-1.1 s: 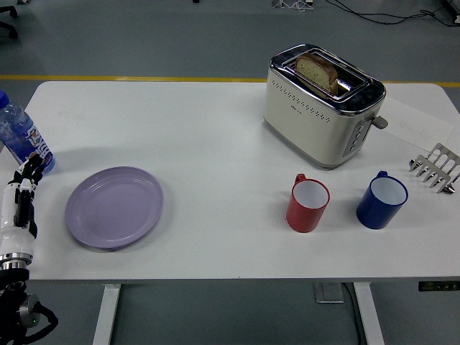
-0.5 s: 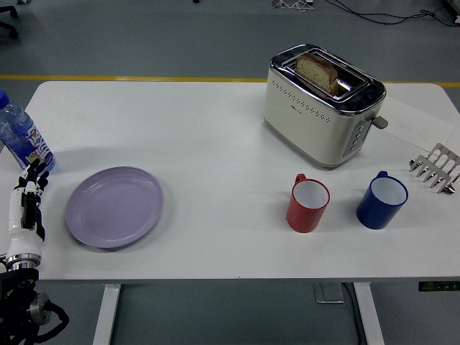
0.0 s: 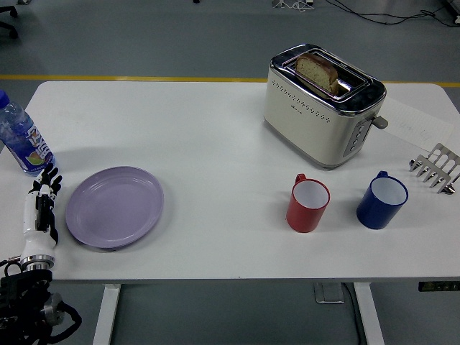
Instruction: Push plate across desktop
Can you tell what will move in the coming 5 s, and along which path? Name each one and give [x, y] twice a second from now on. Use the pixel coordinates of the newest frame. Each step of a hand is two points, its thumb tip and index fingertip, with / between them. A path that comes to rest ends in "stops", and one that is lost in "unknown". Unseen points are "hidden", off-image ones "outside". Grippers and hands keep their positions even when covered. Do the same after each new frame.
purple plate: [114, 208] [114, 208] [125, 204] [143, 201] [159, 201] [183, 204] [217, 215] [239, 226] stops
black and white robot hand: [38, 184]/[51, 164] [49, 183]/[61, 163] [64, 181]/[77, 161] [84, 178]/[98, 159] [102, 179]/[117, 160] [127, 178]/[144, 161] [166, 175]/[185, 162] [188, 178]/[208, 166] [141, 156]/[160, 140] [69, 139]/[91, 125] [33, 145]/[58, 137]

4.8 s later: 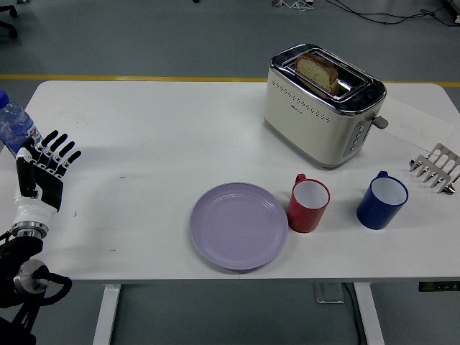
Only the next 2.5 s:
black and white robot hand: [32, 140]/[56, 132] [34, 152]/[60, 145] [33, 157]/[59, 149] [29, 159]/[53, 149] stops

